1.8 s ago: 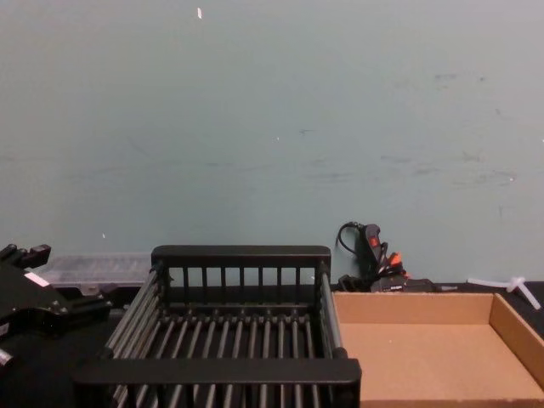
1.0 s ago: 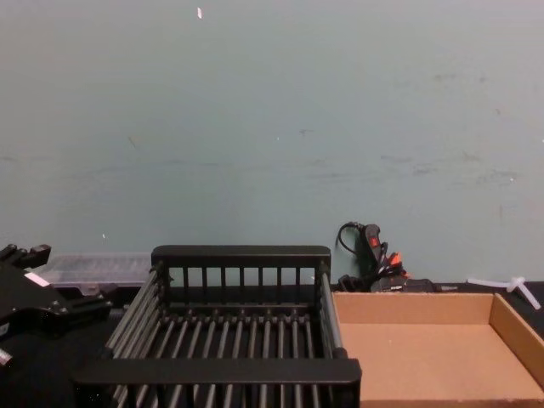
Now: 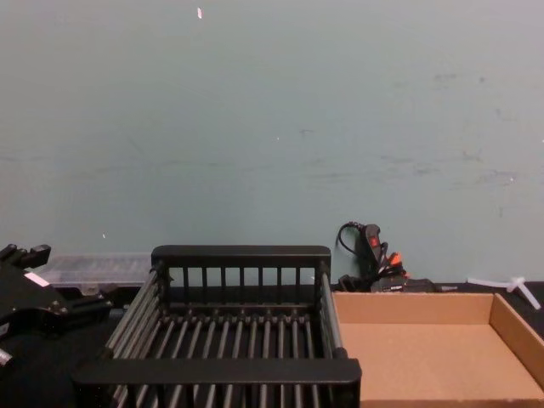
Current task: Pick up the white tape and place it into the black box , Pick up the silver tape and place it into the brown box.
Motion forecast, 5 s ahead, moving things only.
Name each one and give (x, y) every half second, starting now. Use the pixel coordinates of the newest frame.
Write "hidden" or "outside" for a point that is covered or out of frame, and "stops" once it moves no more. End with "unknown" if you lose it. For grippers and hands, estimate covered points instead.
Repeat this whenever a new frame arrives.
silver tape roll: hidden hidden hidden (488, 323) (462, 283) (432, 264) (422, 307) (420, 321) (425, 340) (428, 347) (428, 347)
robot's right gripper: outside outside outside (531, 310) (493, 236) (459, 234) (446, 278) (444, 290) stops

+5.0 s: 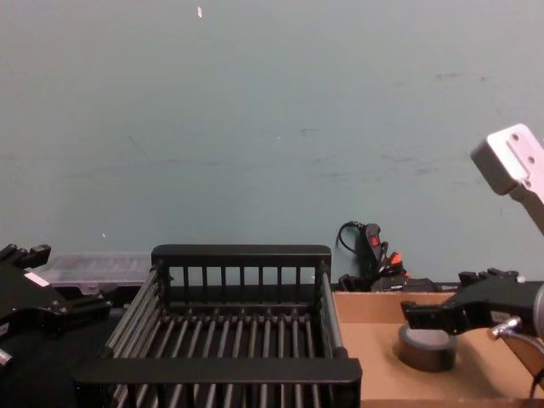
robot's right gripper: (443, 288) (456, 275) (478, 295) (469, 394) outside outside outside outside outside outside outside

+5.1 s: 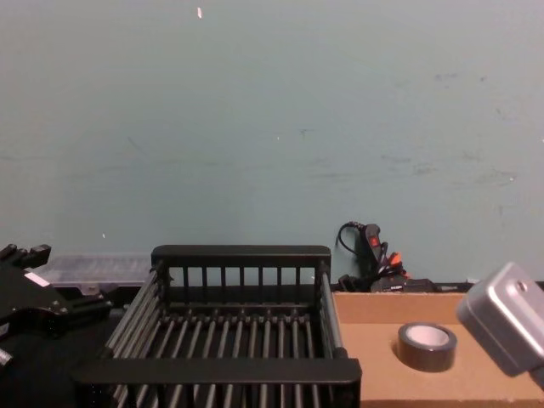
white tape roll: hidden hidden hidden hidden hidden (337, 402) (307, 291) (267, 269) (241, 287) (241, 303) (244, 371)
robot's right gripper: outside outside outside outside outside (379, 348) (349, 242) (306, 215) (280, 253) (278, 268) (275, 266)

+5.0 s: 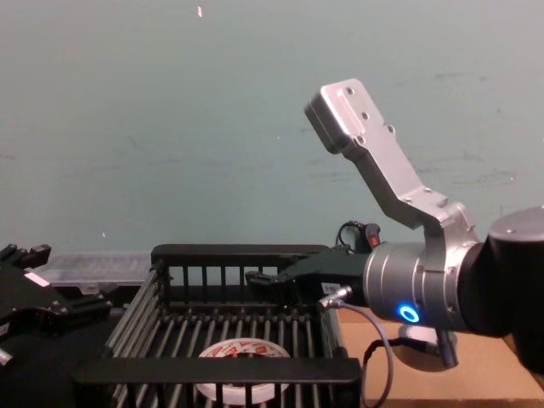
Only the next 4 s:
robot's right gripper: (275, 266) (276, 265) (277, 262) (331, 213) (436, 209) (487, 270) (495, 305) stops

